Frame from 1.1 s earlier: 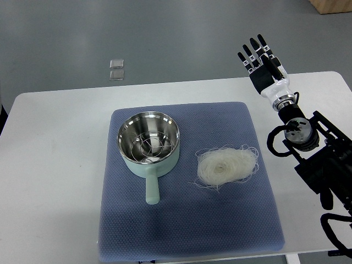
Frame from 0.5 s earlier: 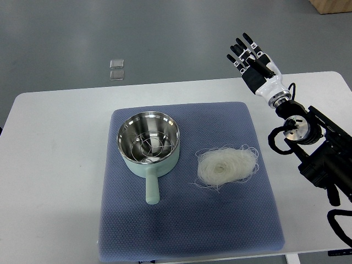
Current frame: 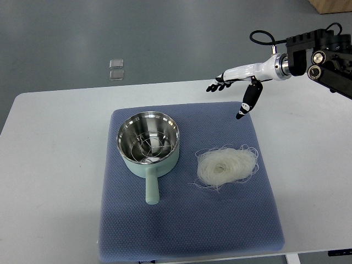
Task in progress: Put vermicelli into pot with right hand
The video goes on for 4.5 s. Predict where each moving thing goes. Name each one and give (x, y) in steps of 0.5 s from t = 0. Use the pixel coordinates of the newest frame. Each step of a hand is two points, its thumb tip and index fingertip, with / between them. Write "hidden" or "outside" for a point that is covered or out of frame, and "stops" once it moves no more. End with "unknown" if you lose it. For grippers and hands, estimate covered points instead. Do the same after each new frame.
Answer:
white vermicelli bundle: (227, 166) (227, 166) (226, 166) (225, 164) (224, 163) (214, 114) (180, 92) (150, 119) (150, 134) (151, 137)
right robot hand: (238, 118)/(208, 90) (238, 138)/(207, 114) (234, 157)/(208, 131) (234, 160)/(213, 136) (234, 164)/(218, 140) (228, 117)/(212, 90) (194, 95)/(177, 65) (161, 120)/(144, 94) (166, 112)/(151, 81) (176, 61)/(167, 17)

